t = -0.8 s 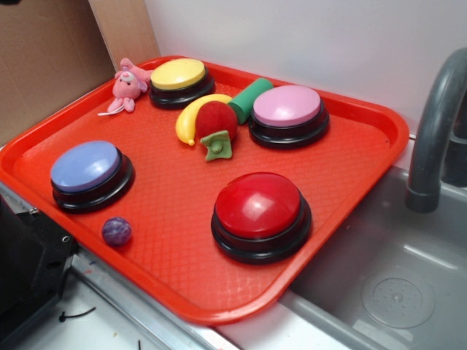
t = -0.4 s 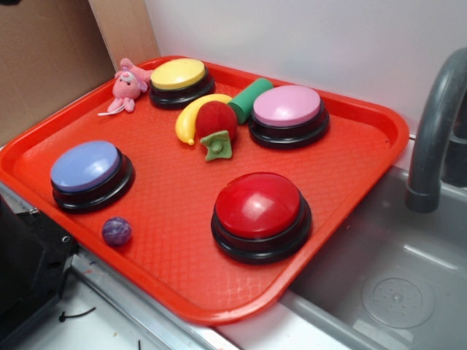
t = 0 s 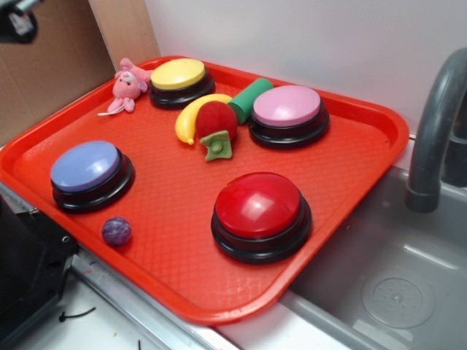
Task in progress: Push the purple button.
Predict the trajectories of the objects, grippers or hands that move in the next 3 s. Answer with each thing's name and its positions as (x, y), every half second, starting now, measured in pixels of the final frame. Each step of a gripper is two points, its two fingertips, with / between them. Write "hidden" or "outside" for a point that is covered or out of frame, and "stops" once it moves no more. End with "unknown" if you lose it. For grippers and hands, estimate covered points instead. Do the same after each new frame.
robot's right gripper: outside/(28, 36) (34, 101)/(79, 114) (65, 144)/(102, 161) (81, 145)/(118, 165) (48, 116)/(86, 131) (28, 98)/(68, 109) (13, 76)/(55, 87)

